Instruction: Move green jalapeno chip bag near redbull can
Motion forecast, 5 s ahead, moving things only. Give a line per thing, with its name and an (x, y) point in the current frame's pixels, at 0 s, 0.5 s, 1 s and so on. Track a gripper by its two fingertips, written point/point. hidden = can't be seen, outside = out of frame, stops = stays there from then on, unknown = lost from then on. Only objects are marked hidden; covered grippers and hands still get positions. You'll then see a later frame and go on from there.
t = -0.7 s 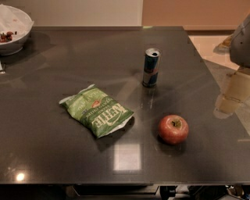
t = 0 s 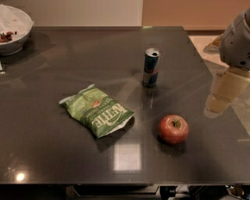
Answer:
green jalapeno chip bag: (97, 111) (97, 111) (97, 111) (97, 111) (97, 111) (97, 111) (97, 111) (96, 110) (96, 111) (100, 112) (115, 109)
robot gripper: (211, 116)/(210, 98) (187, 123)/(187, 102) (163, 131)/(163, 106) (141, 136)/(142, 109) (128, 135)/(130, 108) (119, 137)/(120, 109) (114, 141)/(116, 112) (111, 133)/(114, 115) (113, 126)/(115, 116) (119, 120)/(121, 115) (134, 111)/(135, 107)

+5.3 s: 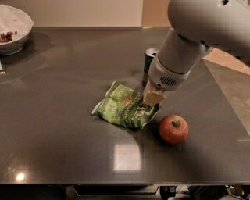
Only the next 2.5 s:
green jalapeno chip bag: (126, 106) (134, 99) (137, 93) (139, 94) (142, 94) (143, 94)
robot gripper: (145, 105)/(146, 101) (153, 97)/(154, 94) (155, 92)/(156, 88) (156, 96)/(157, 86) (157, 100)/(158, 84) (158, 102)/(159, 82)

